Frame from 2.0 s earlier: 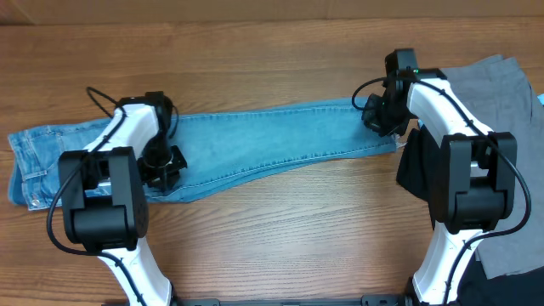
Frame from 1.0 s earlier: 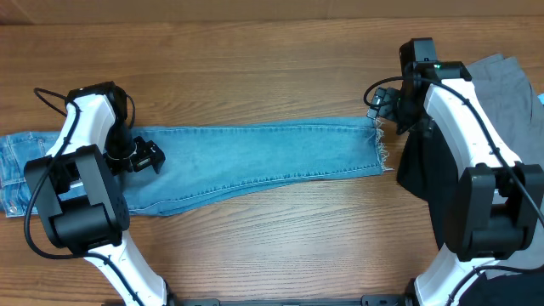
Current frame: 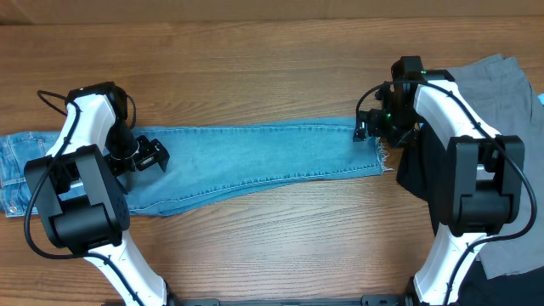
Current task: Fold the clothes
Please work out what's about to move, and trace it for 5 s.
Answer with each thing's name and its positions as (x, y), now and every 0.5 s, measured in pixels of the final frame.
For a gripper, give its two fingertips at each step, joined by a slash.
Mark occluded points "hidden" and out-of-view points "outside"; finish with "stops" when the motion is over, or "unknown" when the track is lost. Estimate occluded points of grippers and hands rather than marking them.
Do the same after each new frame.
blue jeans: (180, 166) (180, 166) (180, 168) (201, 163) (190, 163) (183, 164) (179, 164) stops
robot's left gripper: (128, 193)/(164, 171) (128, 193)/(164, 171) (130, 193)/(166, 171) (169, 170)/(198, 151) (173, 144)/(206, 134) (167, 151)/(202, 140) stops
robot's right gripper: (355, 140)/(390, 145) (353, 142)/(381, 148) (356, 159)/(357, 159) (393, 140)/(393, 140) (347, 127)/(351, 128) (307, 128)/(310, 129) (288, 136)/(288, 136) (258, 154)/(261, 154) (263, 146)/(287, 151) (312, 148)/(312, 148) (317, 176)/(317, 176)

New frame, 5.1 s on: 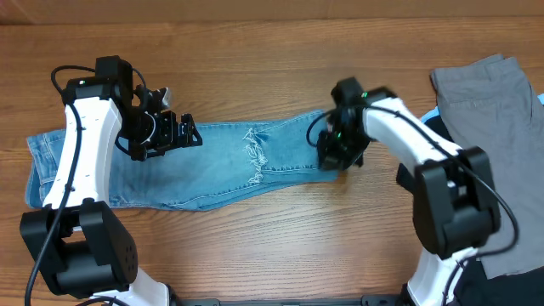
blue jeans: (178, 163) (178, 163) (178, 163) (179, 164) (197, 163) (213, 160) (201, 161) (196, 162) stops
robot's right gripper: (319, 163)/(326, 165) (322, 128)/(359, 134) (302, 145)/(332, 148) (314, 148)/(314, 148) (353, 155)/(354, 155) (338, 138)/(338, 138) (302, 144)/(303, 144) (270, 149)/(271, 149) (265, 154)/(266, 154) (246, 157)/(262, 159) (260, 150)/(281, 152)

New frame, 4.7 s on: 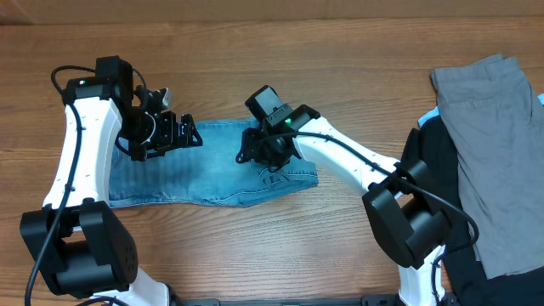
robot's left gripper: (165, 154)/(200, 143) (165, 154)/(200, 143) (165, 154)/(200, 143) (165, 154)/(200, 143) (165, 154)/(200, 143) (165, 154)/(200, 143) (166, 155)/(201, 145) (173, 174)/(206, 161) stops
robot's right gripper: (241, 157)/(261, 160) (286, 140)/(296, 142) (269, 174)/(271, 174) (264, 181)/(265, 181) (257, 132)/(265, 134) (247, 133)/(255, 134) (262, 123)/(271, 124) (250, 101)/(260, 102) (242, 136)/(254, 137) (277, 94)/(313, 94) (305, 131)/(341, 132)

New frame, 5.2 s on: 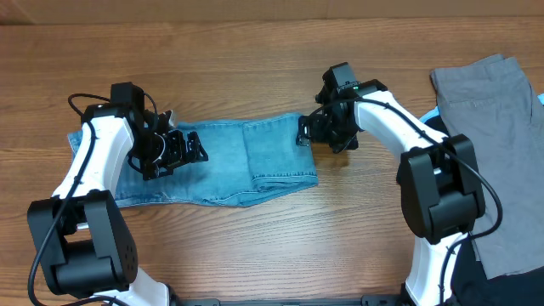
blue jeans: (193, 162) (193, 162) (189, 163) (241, 155) (263, 150) (241, 148) (221, 148) (241, 151) (268, 152) (254, 150) (241, 148)
robot's right gripper: (297, 144)/(331, 146) (282, 149)/(313, 152) (288, 160)/(289, 160) (352, 155)/(353, 155) (356, 144)/(357, 145) (326, 140)/(327, 140) (283, 143)/(286, 144) (338, 158)/(340, 158) (378, 154)/(381, 154) (340, 143)/(342, 144) (274, 141)/(288, 144)

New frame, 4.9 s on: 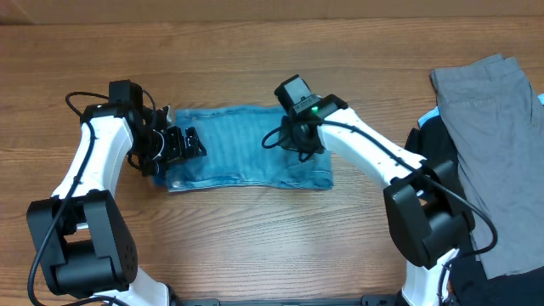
robot's left gripper: (172, 167)/(205, 153) (172, 168)/(205, 154) (170, 168)/(204, 153) (170, 168)/(204, 154) (170, 168)/(204, 154) (170, 168)/(204, 154) (167, 169)/(201, 154) (111, 174)/(139, 146) (134, 163)/(158, 142) (161, 159)/(176, 148) (160, 165)/(161, 165)
robot's right gripper: (290, 143)/(296, 144) (254, 141)/(287, 148) (302, 93)/(305, 94) (266, 131)/(266, 131) (278, 112)/(292, 116) (261, 167)/(273, 169) (272, 154)/(302, 158) (335, 100)/(376, 115) (333, 109)/(374, 124) (331, 107)/(371, 122) (327, 109)/(366, 124)

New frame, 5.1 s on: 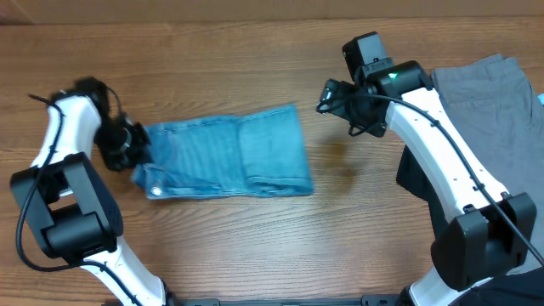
blue jeans: (226, 156) (207, 150) (214, 152) (211, 153) (193, 159) (193, 159) (193, 159) (201, 159) (219, 158) (208, 150) (225, 153)
robot's left gripper: (147, 162)/(148, 162) (159, 125)/(160, 125) (190, 125)/(191, 125) (173, 129)/(181, 128) (96, 156)/(136, 135) (98, 172)/(130, 149) (110, 177)/(139, 155) (140, 166)/(156, 156) (159, 162)/(160, 162) (185, 125)/(186, 125) (233, 133)/(234, 133)
robot's right gripper: (321, 108)/(360, 123) (277, 131)/(311, 139) (265, 145)/(298, 152) (265, 146)/(298, 153) (265, 148)/(298, 155) (265, 149)/(298, 155) (266, 150)/(299, 156) (263, 148)/(296, 154) (259, 151)/(292, 155) (236, 156)/(268, 159) (245, 143)/(272, 155)

